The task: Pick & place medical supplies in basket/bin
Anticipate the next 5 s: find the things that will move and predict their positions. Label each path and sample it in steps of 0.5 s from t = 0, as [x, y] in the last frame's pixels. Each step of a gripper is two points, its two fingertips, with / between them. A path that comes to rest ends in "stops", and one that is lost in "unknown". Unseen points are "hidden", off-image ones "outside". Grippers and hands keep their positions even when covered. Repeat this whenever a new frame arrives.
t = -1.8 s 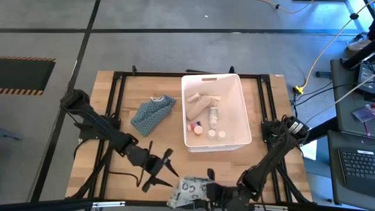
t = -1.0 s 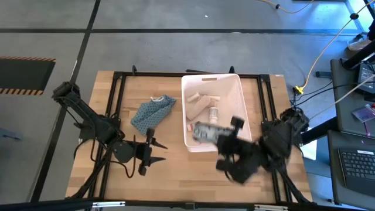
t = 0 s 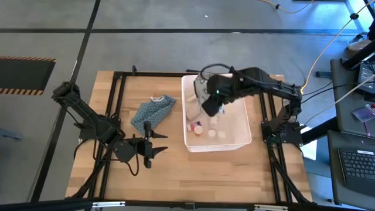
grey patterned pouch: [209, 94] [224, 105] [229, 112] [230, 114] stops
robot's left gripper: [168, 137]/[168, 147] [168, 137]/[168, 146] [168, 137]/[168, 147] [168, 141]/[167, 150] [168, 141]/[167, 150] [167, 140]/[167, 150] [167, 141]/[166, 150] [161, 130]/[162, 140] [154, 122]/[155, 132] [151, 119]/[153, 128] [149, 114]/[151, 123]
robot's right gripper: [210, 103]/[214, 99] [221, 110]/[226, 107] [226, 113]/[231, 112] [230, 116]/[235, 115] [228, 117]/[234, 115] [227, 118]/[235, 116] [215, 105]/[222, 102] [226, 105]/[228, 97] [249, 134]/[243, 126] [259, 146]/[252, 138] [264, 130]/[259, 121]

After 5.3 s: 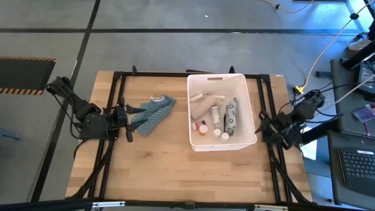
grey patterned pouch: [231, 117] [227, 112] [224, 108] [221, 104] stops
white plastic bin: [221, 112] [217, 108] [213, 103] [210, 100] stops
robot's left gripper: [146, 110]/[149, 119] [146, 111]/[149, 119] [146, 111]/[149, 119] [146, 110]/[148, 119] [146, 111]/[149, 119] [152, 119]/[153, 127] [149, 108]/[150, 116] [146, 104]/[148, 111] stops
robot's right gripper: [261, 140]/[255, 132] [264, 155]/[256, 148] [247, 151]/[242, 144] [239, 134]/[238, 126] stops

